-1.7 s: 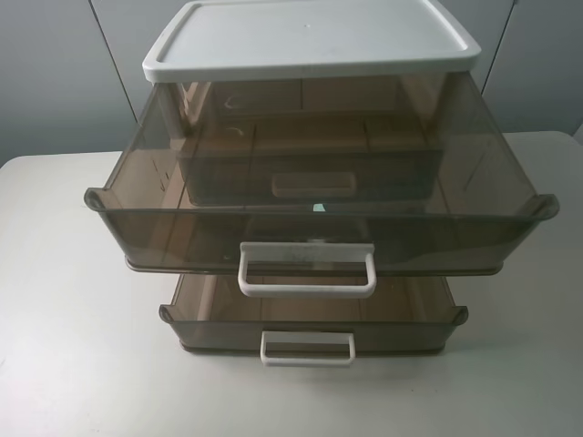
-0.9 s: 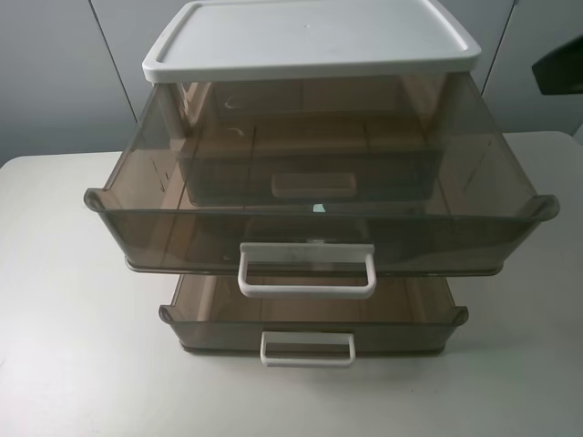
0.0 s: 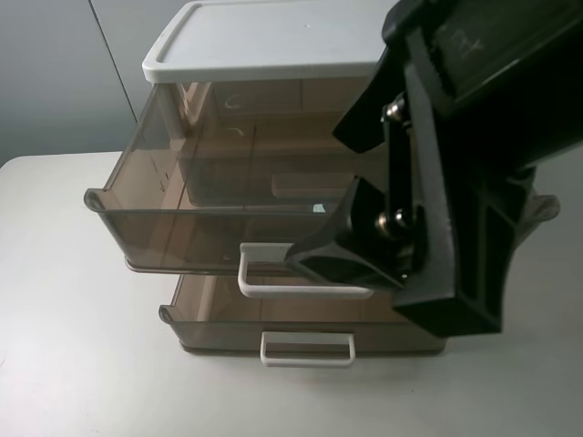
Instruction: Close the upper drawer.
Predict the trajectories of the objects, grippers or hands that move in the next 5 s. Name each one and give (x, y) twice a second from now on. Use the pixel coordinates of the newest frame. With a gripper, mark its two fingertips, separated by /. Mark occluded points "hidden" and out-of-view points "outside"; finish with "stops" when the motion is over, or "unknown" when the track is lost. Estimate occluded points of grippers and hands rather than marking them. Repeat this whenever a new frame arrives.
translucent brown drawer with white handle: (317, 175) (317, 175) (317, 175) (320, 171) (322, 164) (319, 158) (314, 153) (314, 153) (314, 153) (314, 153) (317, 138)
black robot gripper: (288, 259)/(335, 135) (281, 277)/(319, 159) (290, 268)/(317, 177) (307, 244)/(328, 177) (314, 225)/(336, 163) (298, 208)/(324, 145) (271, 194)/(304, 128) (248, 231)/(288, 141) (202, 332)/(244, 196) (245, 335)/(274, 245) (281, 294)/(301, 227)

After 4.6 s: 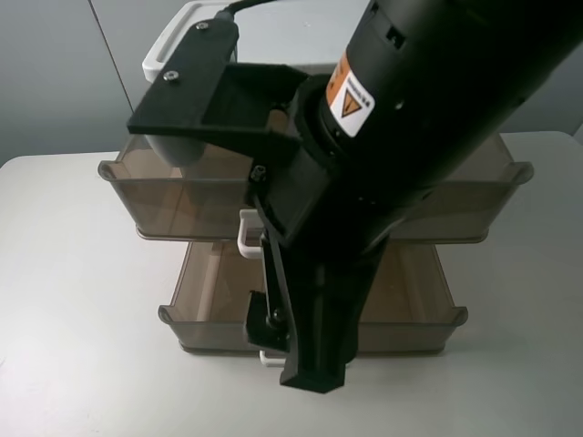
translucent brown drawer with white handle: (314, 153) (317, 136) (316, 118) (314, 110) (312, 101) stops
black robot gripper: (251, 335)/(278, 250) (285, 289)/(304, 224) (288, 241)/(308, 191) (287, 220)/(306, 176) (286, 198)/(304, 161) (284, 187)/(303, 149) (300, 176)/(319, 129) (364, 144)/(384, 89) outside outside outside

